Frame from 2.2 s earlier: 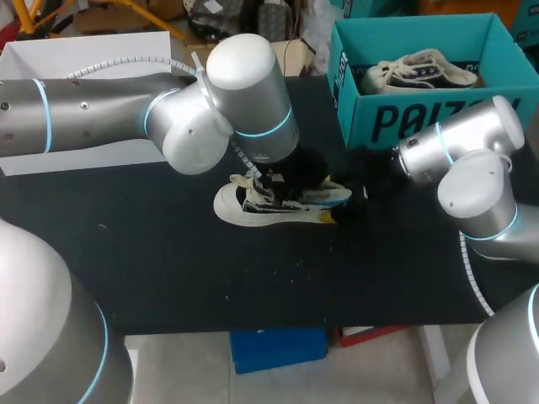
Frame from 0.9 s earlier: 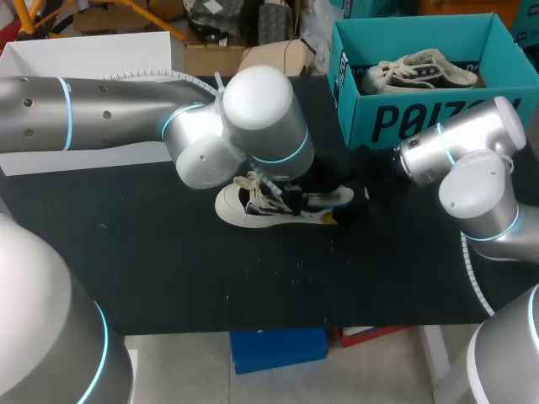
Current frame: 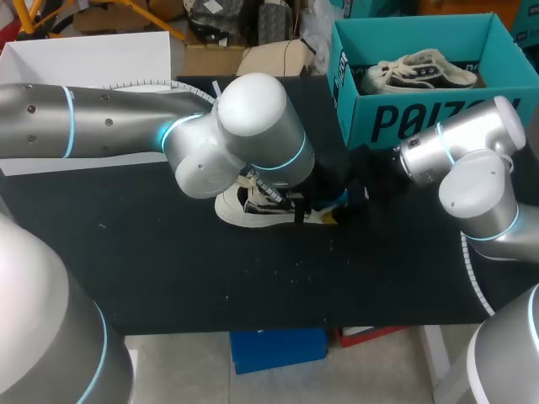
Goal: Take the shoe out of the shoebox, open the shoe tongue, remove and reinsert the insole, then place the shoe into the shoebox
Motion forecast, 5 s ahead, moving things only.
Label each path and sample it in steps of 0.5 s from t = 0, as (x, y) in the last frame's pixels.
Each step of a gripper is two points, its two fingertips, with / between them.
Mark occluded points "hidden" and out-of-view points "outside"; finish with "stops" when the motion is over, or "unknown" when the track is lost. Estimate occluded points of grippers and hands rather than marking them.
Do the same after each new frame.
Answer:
blue and white insole: (295, 200) (305, 191) (319, 173) (328, 153) (307, 155) (284, 149) (288, 124) (323, 105) (335, 97) (339, 92) (343, 88)
robot's left gripper: (318, 209)/(318, 212) (326, 200)/(325, 204) (355, 166)/(355, 170) (351, 142)/(350, 146) (333, 150)/(334, 154) (301, 131)/(302, 134) (302, 99)/(303, 102) (338, 74)/(339, 76) (362, 63)/(363, 65) stops
robot's right gripper: (319, 218)/(319, 193) (319, 218)/(319, 193) (319, 218)/(319, 193) (319, 218)/(319, 193) (319, 218)/(319, 193) (319, 218)/(319, 193) (319, 218)/(319, 193) (319, 218)/(319, 193) (319, 218)/(319, 193) (319, 218)/(319, 193) (328, 214)/(327, 185)

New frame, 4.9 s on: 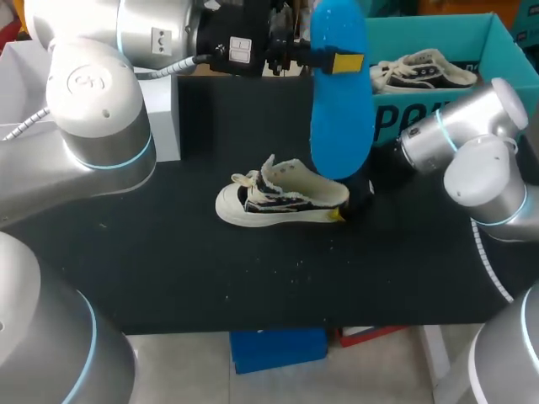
robot's right gripper: (326, 217)/(326, 188) (328, 208)/(328, 179) (324, 209)/(322, 179) (320, 212)/(318, 182) (316, 214)/(314, 185) (316, 215)/(313, 186) (314, 215)/(312, 186) (313, 211)/(310, 181) (317, 214)/(314, 184) (318, 221)/(316, 190) (319, 223)/(316, 193)

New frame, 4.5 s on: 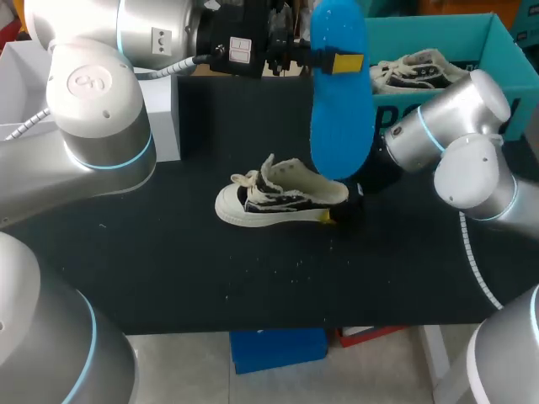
black and white canvas sneaker: (282, 195) (282, 195) (282, 195) (282, 195) (282, 195) (282, 195) (282, 195) (282, 195) (282, 194) (284, 192) (289, 178)
robot's right gripper: (318, 221)/(316, 190) (319, 223)/(316, 193) (330, 216)/(327, 187) (337, 191)/(335, 170) (322, 181)/(320, 166) (308, 186)/(307, 169) (295, 188)/(294, 173) (283, 189)/(283, 176) (282, 184)/(282, 183) (284, 183)/(284, 183) (292, 169)/(293, 169)

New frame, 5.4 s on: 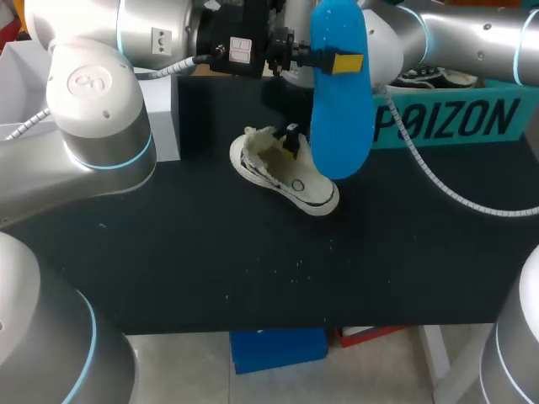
black and white canvas sneaker: (284, 170) (276, 152) (269, 151) (272, 161) (280, 166) stops
robot's right gripper: (290, 158)/(291, 157) (285, 140)/(286, 140) (281, 141)/(281, 141) (287, 151)/(288, 151) (281, 160)/(298, 158) (268, 148)/(303, 147) (271, 142)/(302, 147) (287, 129)/(314, 142) (300, 135)/(320, 155) (304, 129)/(314, 154) (314, 114)/(319, 143)

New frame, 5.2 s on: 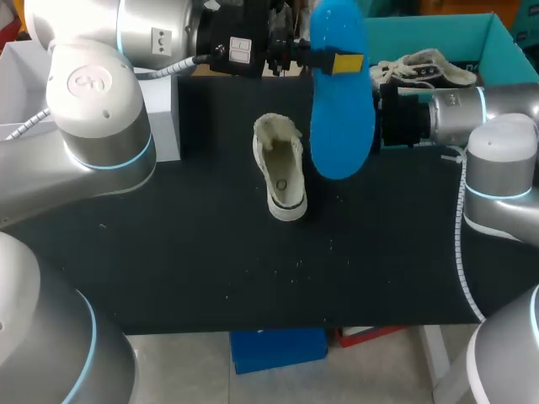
blue and white insole: (343, 88) (343, 84) (345, 94) (336, 115) (319, 139) (302, 163) (296, 167) (293, 170) (279, 159) (278, 153) (281, 150)
robot's left gripper: (362, 60)/(362, 62) (362, 60)/(362, 62) (370, 85)/(371, 90) (371, 92)/(371, 99) (354, 156)/(354, 162) (317, 169)/(317, 175) (307, 172)/(306, 177) (308, 184)/(308, 189) (288, 176)/(288, 180) (286, 167)/(286, 170) (296, 169)/(296, 172)

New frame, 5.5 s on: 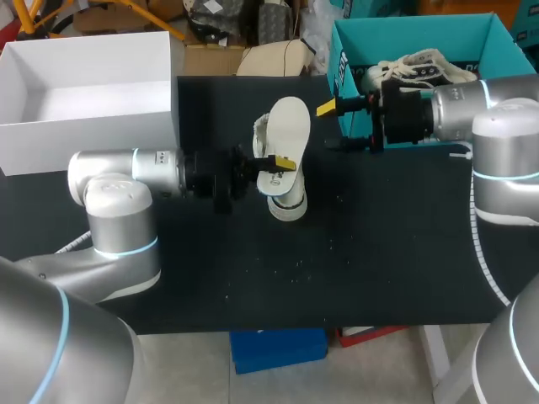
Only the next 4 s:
robot's left gripper: (295, 168)/(294, 171) (294, 168)/(294, 171) (294, 168)/(294, 171) (294, 168)/(294, 171) (287, 159)/(284, 174) (275, 154)/(256, 183) (289, 150)/(258, 173) (298, 149)/(257, 161) (298, 157)/(252, 160)
robot's right gripper: (316, 114)/(322, 143) (306, 121)/(311, 149) (290, 124)/(292, 135) (285, 134)/(286, 136) stops

